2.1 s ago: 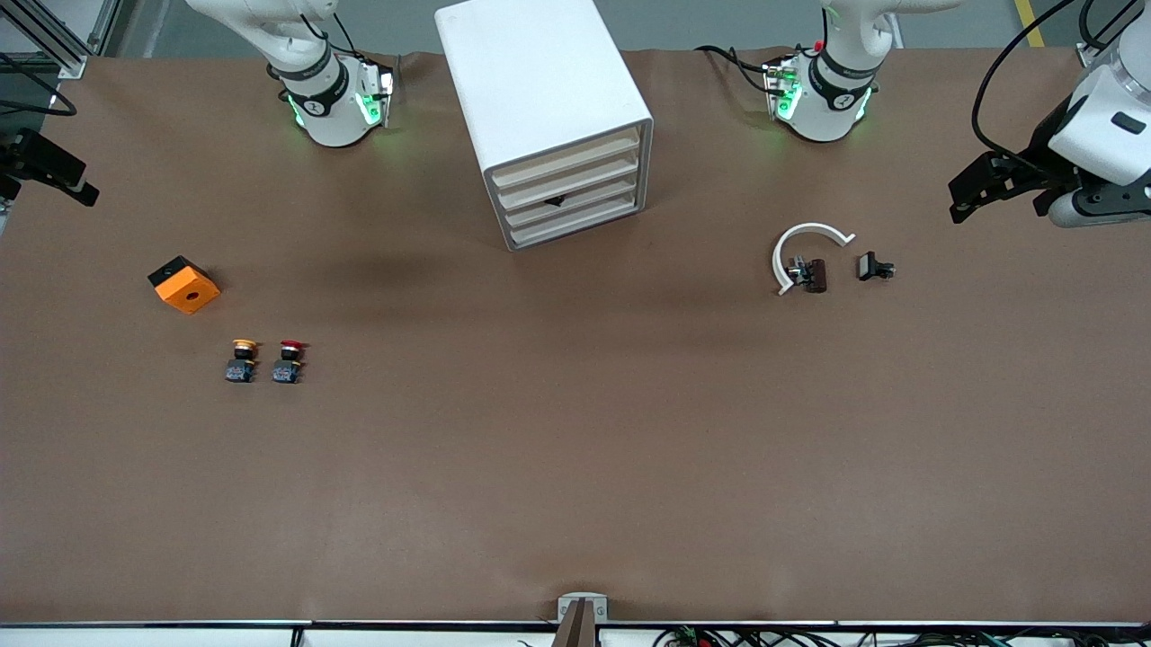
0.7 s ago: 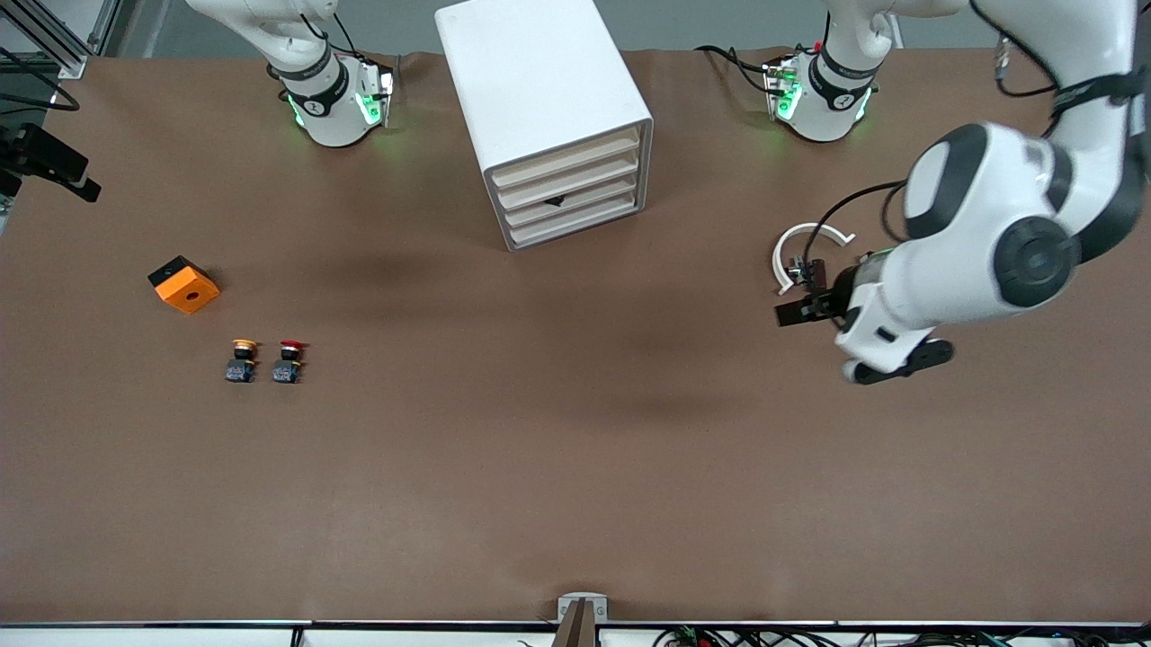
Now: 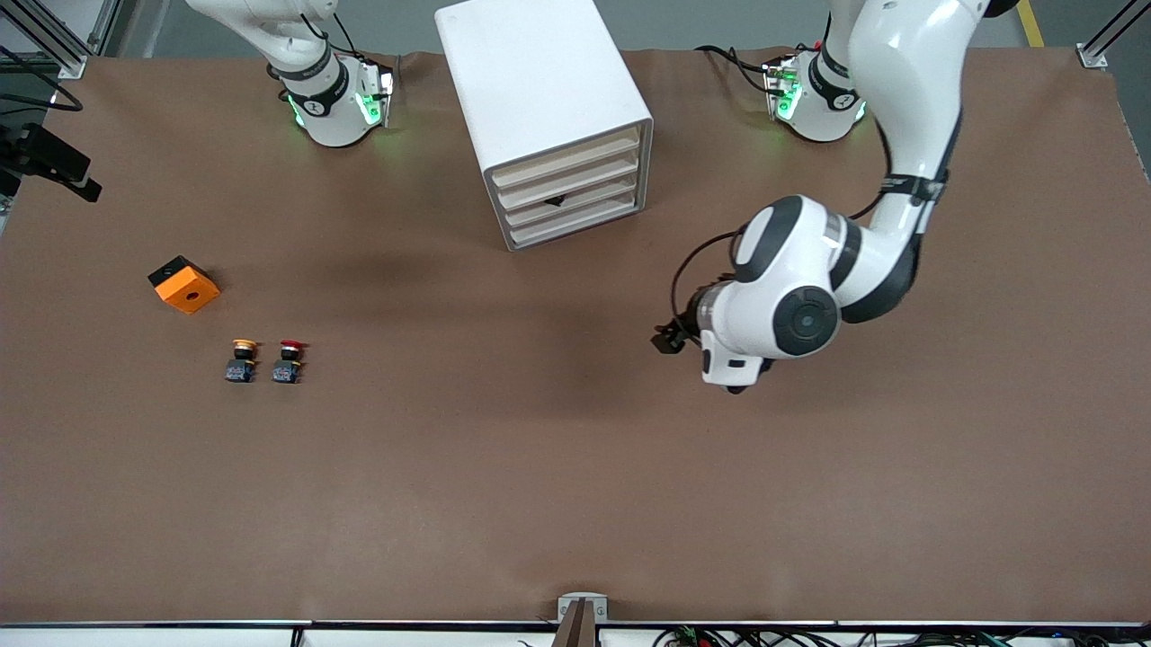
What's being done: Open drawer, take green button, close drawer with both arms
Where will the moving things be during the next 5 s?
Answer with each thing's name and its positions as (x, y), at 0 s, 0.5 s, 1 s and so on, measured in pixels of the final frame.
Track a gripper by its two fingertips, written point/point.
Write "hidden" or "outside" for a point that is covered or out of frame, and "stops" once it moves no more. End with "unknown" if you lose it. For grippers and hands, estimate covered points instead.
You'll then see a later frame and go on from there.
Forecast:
robot's left gripper: (663, 330)/(702, 294) (614, 324)/(641, 281) (630, 343)/(648, 296) (609, 331)/(622, 283) (611, 328)/(621, 281) (597, 323)/(600, 277) (581, 295)/(581, 253) (586, 263)/(590, 227) (584, 245)/(582, 216) (577, 225)/(576, 202) (576, 211)/(577, 193)

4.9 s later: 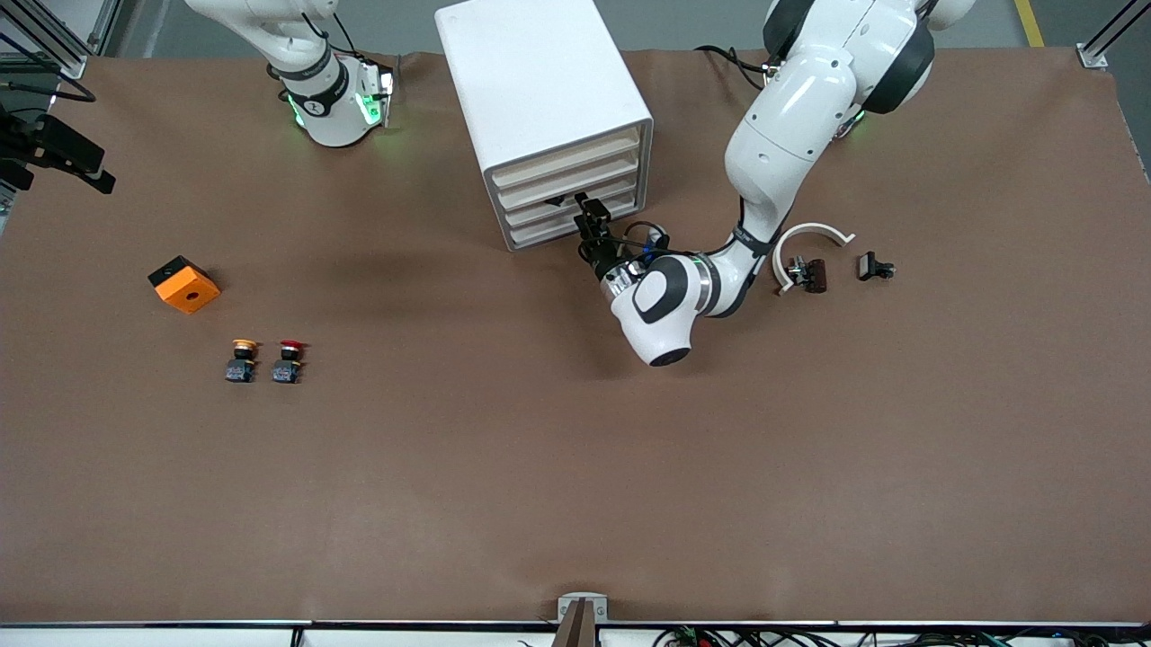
white drawer: (550, 138) (550, 138) (551, 140) (554, 150) (562, 175) (568, 191) stops
green push button: (561, 185) (561, 185) (561, 187) (563, 197) (573, 221) (578, 238) stops
robot's left gripper: (576, 214)/(577, 194) (573, 203)/(574, 189) (577, 200)/(577, 195) (581, 210)/(581, 205) (592, 239)/(591, 235) (596, 266)/(594, 258) (610, 316)/(604, 282) (641, 356)/(641, 309) (703, 380)/(710, 325) (743, 388)/(756, 333) (789, 385)/(801, 324)
robot's right gripper: (33, 183)/(109, 186) (36, 183)/(112, 186) (34, 183)/(110, 186) (33, 183)/(109, 186) (47, 197)/(122, 200) (109, 246)/(180, 245) (172, 263)/(237, 270) (339, 253)/(395, 270) (477, 244)/(525, 266) (530, 244)/(574, 266) (547, 234)/(590, 256)

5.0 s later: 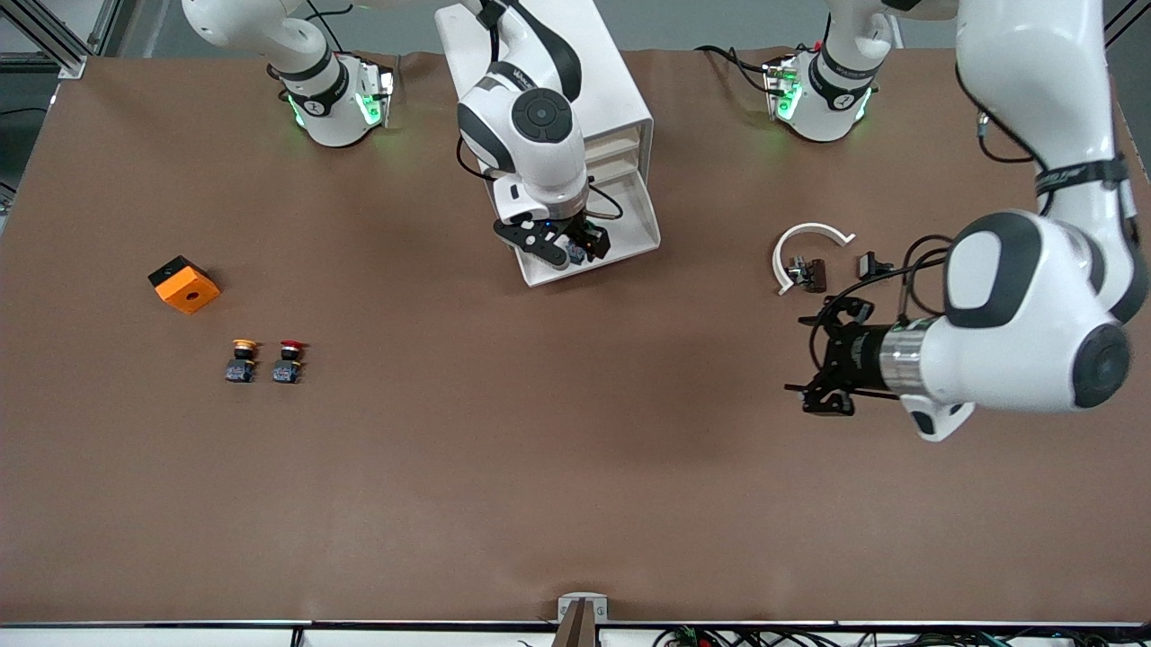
green push button: (579, 241) (579, 241) (579, 241) (579, 241) (579, 241) (579, 241) (576, 246) (567, 259) (540, 280) (431, 338) (386, 360)
robot's left gripper: (792, 385)/(803, 324) (848, 365)/(859, 299) (865, 320)/(901, 264) (857, 313)/(903, 263) (890, 311)/(946, 274) (919, 308)/(979, 277) (932, 291)/(996, 268) (955, 269)/(1020, 255) (949, 237)/(1016, 224) (956, 228)/(1027, 215) (956, 229)/(1031, 223)
robot's right gripper: (547, 234)/(590, 256) (554, 239)/(594, 261) (559, 239)/(594, 257) (559, 239)/(594, 257) (564, 242)/(589, 256) (566, 244)/(587, 255) (568, 245)/(585, 254) (574, 250)/(593, 259) (517, 285)/(537, 295) (410, 344)/(432, 352) (376, 366)/(397, 373)

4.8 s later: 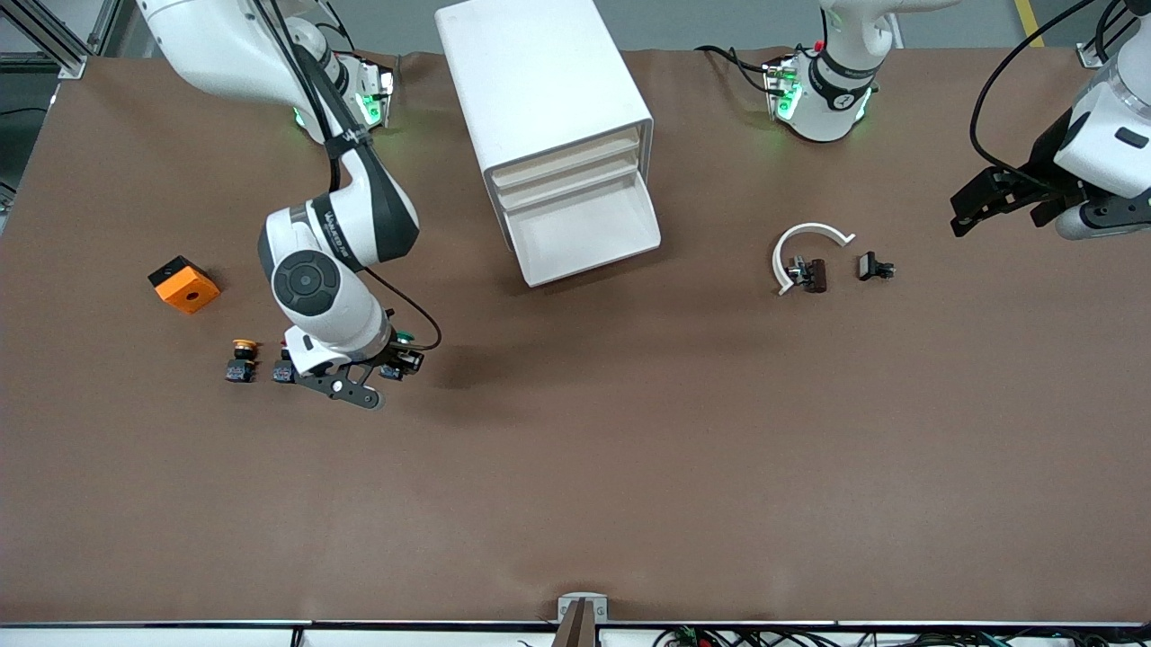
green push button: (396, 358) (371, 363) (346, 367) (328, 365) stops
robot's right gripper: (383, 361)/(404, 368) (361, 370)/(381, 376) (324, 377)/(344, 381) (318, 371)/(338, 375) (311, 369)/(331, 372) (295, 368)/(341, 375) (230, 365)/(282, 369) (121, 342)/(183, 342) (61, 324)/(131, 325) (11, 295)/(89, 296) outside/(74, 257)

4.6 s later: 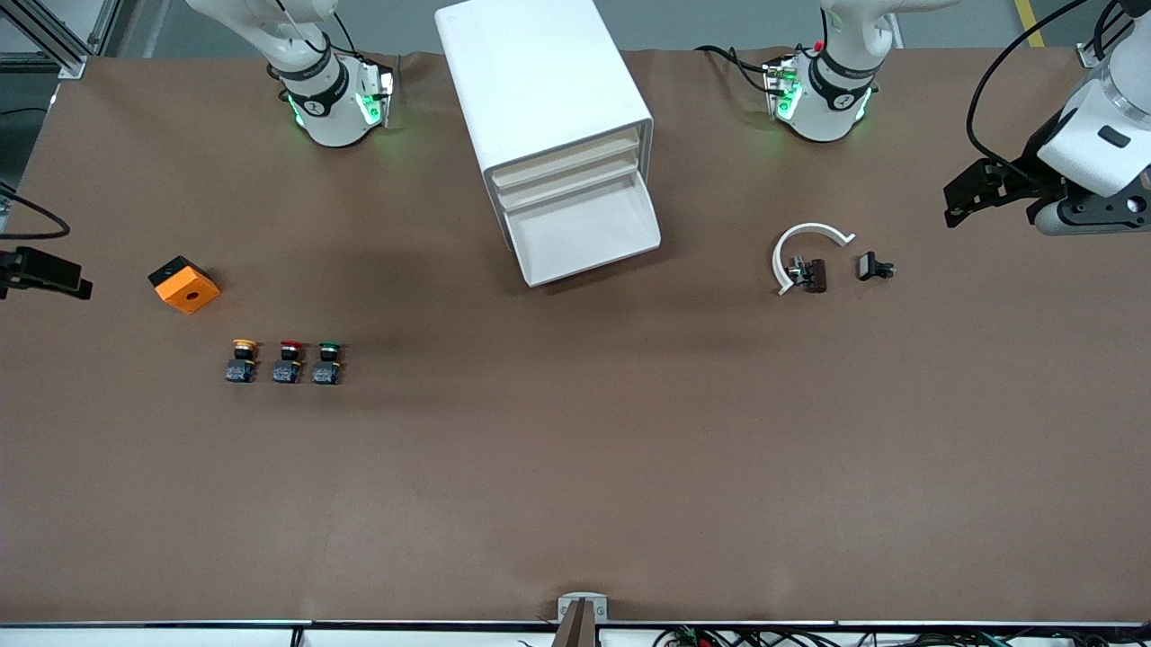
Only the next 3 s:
robot's right gripper: (8, 291)/(86, 291) outside/(74, 253) outside/(79, 240) (2, 225)/(82, 224) (6, 218)/(86, 217) (9, 213)/(88, 213) (22, 197)/(100, 198)

